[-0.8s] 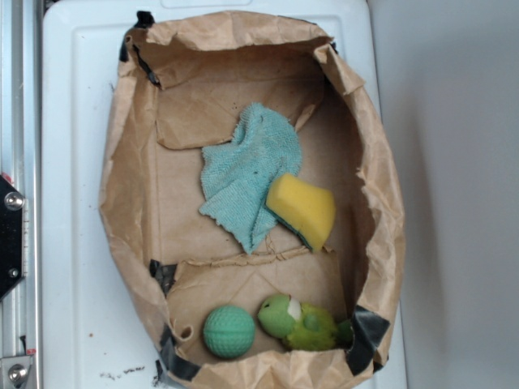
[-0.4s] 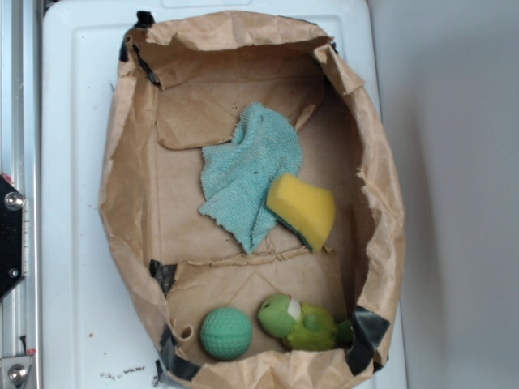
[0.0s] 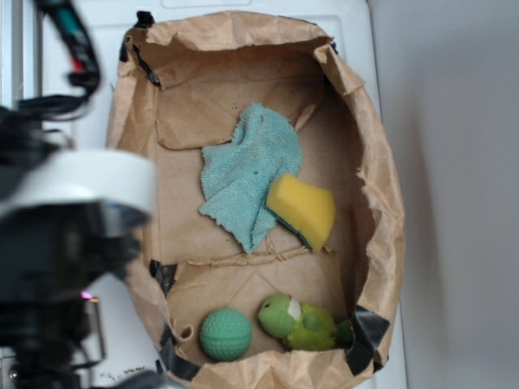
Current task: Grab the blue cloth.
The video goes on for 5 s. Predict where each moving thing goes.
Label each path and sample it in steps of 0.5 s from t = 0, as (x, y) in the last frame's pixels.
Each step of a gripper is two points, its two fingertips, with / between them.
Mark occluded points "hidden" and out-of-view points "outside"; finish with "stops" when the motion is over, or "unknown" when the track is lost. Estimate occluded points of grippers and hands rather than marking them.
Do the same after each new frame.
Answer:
brown paper bag: (252, 203) (252, 203) (252, 203) (252, 205) (252, 209) (252, 213) (252, 212) (252, 204) stops
black robot gripper: (101, 207)/(101, 271) (155, 200)/(155, 265) (209, 193)/(209, 258) (211, 185)/(210, 249) (178, 176)/(174, 239) (145, 167)/(139, 229) (147, 162)/(141, 224) (200, 162)/(199, 226) (245, 165)/(243, 230) (287, 168)/(283, 233) (310, 172)/(300, 236)

